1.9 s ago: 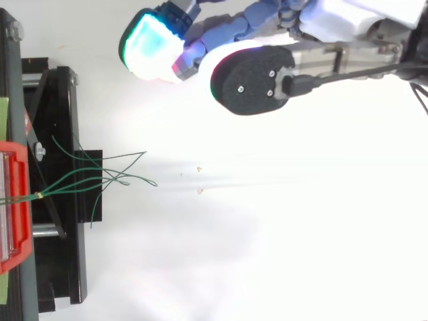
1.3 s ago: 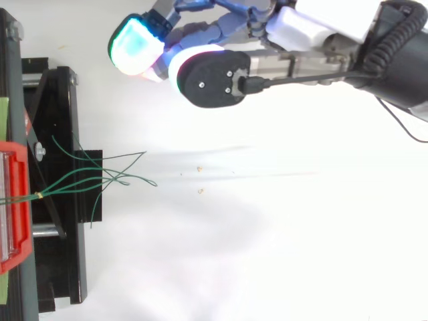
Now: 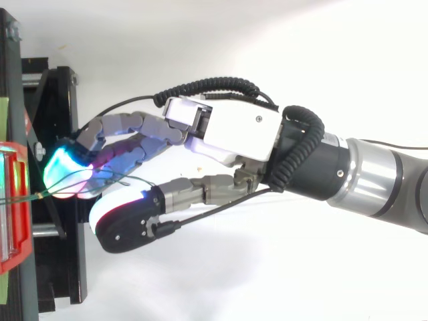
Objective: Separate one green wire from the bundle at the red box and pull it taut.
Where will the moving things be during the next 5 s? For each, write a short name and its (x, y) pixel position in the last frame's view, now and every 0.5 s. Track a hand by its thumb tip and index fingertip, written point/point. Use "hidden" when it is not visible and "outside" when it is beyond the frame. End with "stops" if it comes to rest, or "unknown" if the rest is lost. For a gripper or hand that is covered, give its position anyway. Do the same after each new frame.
green wire bundle: (86, 180) (87, 183) (87, 186) (88, 189) (87, 197) (92, 208) (97, 209) (96, 216) (97, 240) (99, 261) (101, 260)
robot hand: (96, 232)/(53, 191) (85, 235)/(52, 197) (75, 237)/(51, 202) (64, 239)/(49, 208) (68, 253)/(57, 218) (68, 256)/(63, 230) (56, 241)/(62, 231) (55, 254)/(61, 239) (61, 279)/(66, 258) (62, 304)/(63, 278) (53, 302)/(64, 277)

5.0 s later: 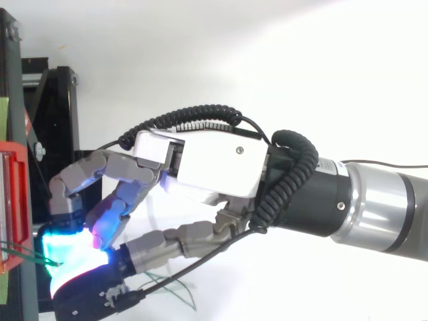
green wire bundle: (101, 260) (100, 253) (100, 251) (100, 251) (100, 251) (100, 247) (102, 243) (103, 238) (106, 231) (106, 222) (106, 217)
robot hand: (53, 302)/(64, 277) (61, 303)/(67, 276) (77, 313)/(69, 278) (65, 307)/(66, 278) (67, 312)/(67, 277) (66, 302)/(71, 272) (67, 293)/(76, 267) (69, 286)/(79, 264) (72, 284)/(79, 265) (65, 276)/(76, 259) (62, 276)/(72, 255)

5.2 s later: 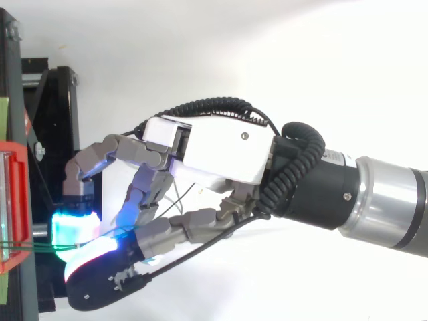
robot hand: (67, 286)/(72, 258) (59, 275)/(73, 260) (59, 276)/(74, 261) (59, 277)/(76, 262) (63, 283)/(78, 263) (69, 290)/(79, 264) (67, 287)/(79, 264) (64, 285)/(79, 265) (63, 281)/(80, 265) (63, 280)/(79, 267) (60, 274)/(80, 267)

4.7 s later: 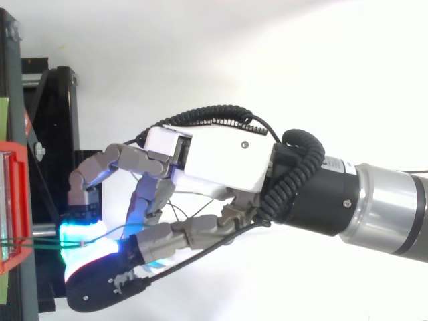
green wire bundle: (111, 221) (112, 220) (114, 217) (112, 214) (114, 213) (115, 212) (117, 214) (120, 213) (122, 210) stops
robot hand: (66, 287)/(80, 267) (56, 265)/(80, 267) (62, 257)/(85, 259) (62, 260)/(83, 255) (62, 259)/(84, 254) (59, 250)/(84, 253) (66, 253)/(90, 254) (73, 258)/(95, 252) (77, 259)/(95, 249) (83, 262)/(96, 246) (84, 262)/(98, 246)

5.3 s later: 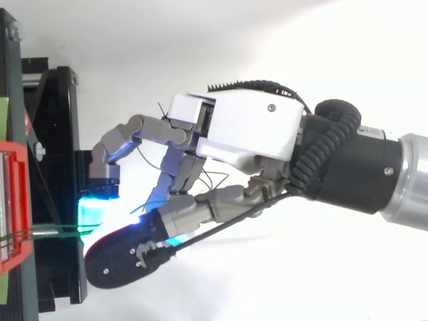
green wire bundle: (121, 207) (123, 205) (123, 205) (121, 210) (123, 209) (124, 207) (126, 204) (125, 204) (124, 207) (123, 216) (118, 211)
robot hand: (85, 261)/(98, 245) (79, 251)/(100, 245) (87, 261)/(103, 245) (85, 257)/(103, 246) (83, 255)/(105, 246) (84, 252)/(108, 246) (85, 249)/(110, 245) (82, 234)/(112, 241) (82, 231)/(111, 240) (84, 245)/(105, 243) (91, 266)/(97, 240)

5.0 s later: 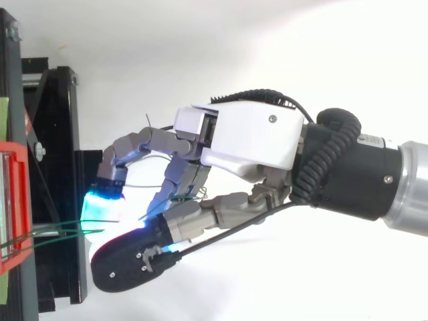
green wire bundle: (118, 211) (127, 212) (133, 208) (140, 205) (147, 203) (150, 202) (150, 207) (153, 202) (152, 205) (151, 212) (151, 211)
robot hand: (91, 266)/(97, 240) (100, 276)/(107, 245) (115, 269)/(126, 241) (128, 258)/(143, 240) (136, 253)/(155, 243) (144, 262)/(157, 246) (137, 248)/(157, 245) (138, 249)/(160, 243) (147, 261)/(161, 242) (150, 263)/(161, 241) (142, 252)/(162, 240)

